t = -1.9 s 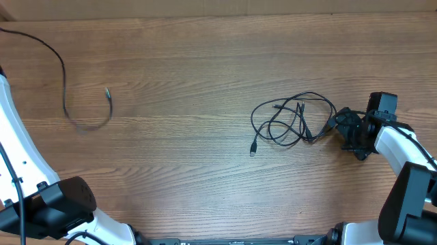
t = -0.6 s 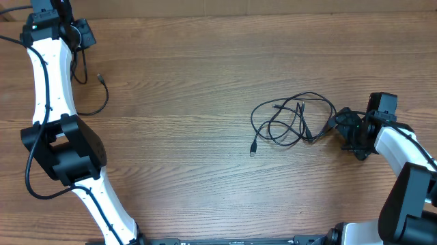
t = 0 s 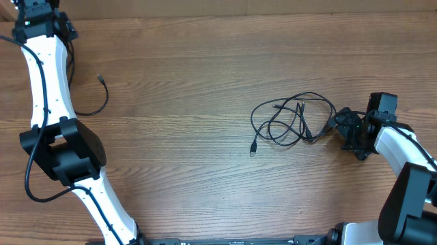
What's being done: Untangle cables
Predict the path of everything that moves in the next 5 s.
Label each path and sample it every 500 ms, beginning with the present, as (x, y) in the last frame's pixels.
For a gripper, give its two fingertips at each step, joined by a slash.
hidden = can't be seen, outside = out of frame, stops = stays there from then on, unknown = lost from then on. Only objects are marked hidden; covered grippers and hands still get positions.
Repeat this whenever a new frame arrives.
black USB cable: (74, 84) (104, 77) stops
robot's left gripper: (29, 43)/(62, 30) (50, 33)/(87, 17) (98, 53)/(138, 40) (123, 71)/(166, 64) (155, 100)/(200, 103) (196, 127)/(231, 126) (200, 123)/(235, 121) (197, 122)/(232, 122) (195, 125)/(230, 125) (214, 124)/(246, 125) (235, 125)/(265, 133)
robot's right gripper: (332, 123)/(352, 147) (332, 123)/(352, 147) (332, 123)/(352, 147) (332, 123)/(352, 147) (332, 123)/(352, 147) (332, 123)/(352, 147) (332, 123)/(352, 147) (332, 123)/(352, 147) (341, 109)/(360, 132) (323, 109)/(338, 132) (305, 130)/(316, 156)

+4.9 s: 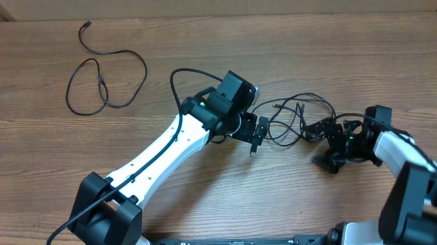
long black USB cable: (295, 122) (295, 122) (295, 122) (295, 122) (295, 122) (295, 122) (295, 122) (295, 122) (295, 122) (288, 120) (278, 116)
short black USB cable: (294, 120) (294, 120) (294, 120) (294, 120) (294, 120) (294, 120) (294, 120) (294, 120) (294, 120) (286, 121) (276, 123)
robot's left gripper: (234, 125)/(265, 133) (245, 118)/(275, 131) (260, 111)/(289, 130) (267, 112)/(292, 129) (298, 136)/(298, 137) (270, 83)/(270, 83) (251, 69)/(251, 69) (249, 55)/(249, 55) (237, 54)/(237, 54) (228, 54)/(229, 54) (212, 56)/(225, 64)
robot's right gripper: (303, 131)/(313, 157) (316, 135)/(332, 151) (315, 141)/(331, 155) (315, 144)/(331, 160) (318, 144)/(333, 163) (316, 145)/(328, 167) (316, 143)/(327, 165) (312, 129)/(323, 148) (259, 129)/(275, 142) (258, 128)/(275, 141) (273, 116)/(292, 129)

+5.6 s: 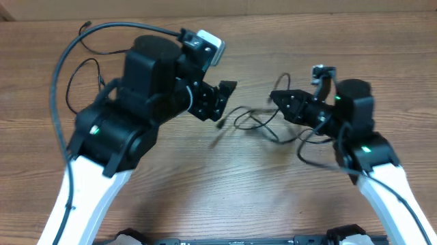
long black USB cable: (266, 111) (281, 122) (290, 125) (291, 125) (283, 106) (272, 76) (247, 56) (194, 69) (223, 49) (217, 58) (221, 66)
short black USB cable: (263, 126) (264, 153) (264, 163) (264, 165) (260, 146) (252, 113) (229, 97) (176, 125) (229, 87) (209, 112) (208, 124)
robot's left gripper: (201, 66)/(234, 85) (240, 90)/(265, 110) (259, 111)/(267, 145) (282, 143)/(284, 155) (248, 78)/(248, 78) (282, 7)/(282, 7) outside outside outside outside outside
robot's right gripper: (274, 94)/(274, 94) (291, 99)/(291, 99) (318, 74)/(318, 74) (314, 77)/(314, 77) (325, 113)/(336, 122) (255, 125)/(273, 130) (309, 112)/(309, 112) (259, 120)/(269, 130) (238, 117)/(261, 104) (213, 144)/(239, 117) (218, 144)/(249, 115)

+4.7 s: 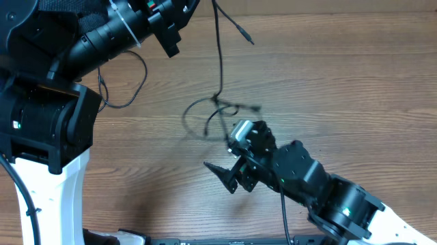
long black USB cable: (223, 58) (220, 71) (215, 88) (218, 73) (222, 62) (225, 54) (228, 46) (170, 38) (126, 26) (80, 34) (35, 85)
short black USB cable: (214, 117) (205, 128) (197, 143) (206, 144) (223, 129) (241, 111) (259, 92) (311, 103) (347, 114) stops
robot's left gripper: outside outside (214, 8)/(214, 9) (213, 35)/(213, 35) (192, 10)/(192, 11) (216, 11)/(216, 11) outside outside outside outside outside
robot's right gripper: (209, 160)/(235, 126) (233, 139)/(267, 114) (246, 138)/(284, 115) (284, 119)/(327, 113) (266, 121)/(299, 105) (236, 125)/(258, 93) (248, 104)/(248, 103) (333, 100)/(342, 102) (306, 108)/(335, 116) (301, 116)/(329, 124) (301, 117)/(329, 125)

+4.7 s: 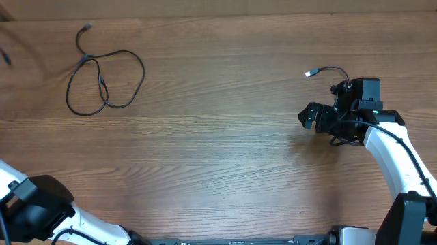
long black USB cable: (34, 54) (36, 105) (30, 136) (44, 141) (58, 145) (51, 140) (47, 143) stops
short black USB cable: (347, 114) (347, 114) (347, 114) (347, 114) (347, 114) (347, 114) (347, 114) (347, 114) (347, 114) (344, 117) (286, 111)
robot's left gripper: outside outside outside outside (17, 143)/(21, 130) (39, 95)/(49, 63) (138, 36)/(167, 26) (276, 69)/(304, 81) (325, 111)/(348, 131) (321, 109)/(334, 118) (253, 104)/(253, 104)
robot's right gripper: (301, 117)/(329, 125) (301, 117)/(329, 125) (301, 116)/(329, 124) (301, 121)/(329, 129) (301, 121)/(329, 129) (300, 120)/(328, 129) (296, 122)/(321, 135) (368, 128)/(397, 158) (370, 151)/(399, 185) (366, 161)/(396, 194) (367, 157)/(396, 191)

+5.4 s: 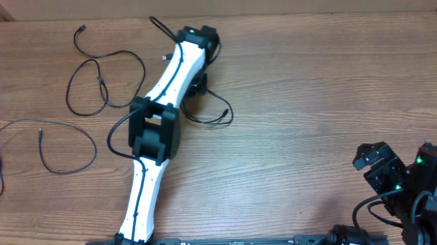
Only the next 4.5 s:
black USB cable: (102, 78) (102, 78) (102, 78) (102, 78) (96, 76) (53, 76) stops
short black USB cable: (201, 95) (186, 102) (186, 102) (186, 102) (186, 102) (186, 102) (186, 102) (186, 102) (143, 108) (132, 109)
robot's left gripper: (183, 97)/(183, 97) (141, 92)/(171, 100) (127, 47)/(143, 48) (151, 81)/(151, 81) (128, 80)/(128, 80) (86, 85)/(88, 84) (164, 82)/(191, 81) (163, 113)/(178, 113) (114, 120)/(114, 120) (106, 84)/(139, 77)
robot's right gripper: (362, 149)/(389, 181) (363, 141)/(389, 173) (358, 144)/(384, 175) (355, 145)/(381, 176) (355, 142)/(381, 172) (355, 140)/(380, 170) (354, 142)/(380, 172) (353, 144)/(385, 170) (353, 143)/(385, 169) (352, 147)/(383, 173)

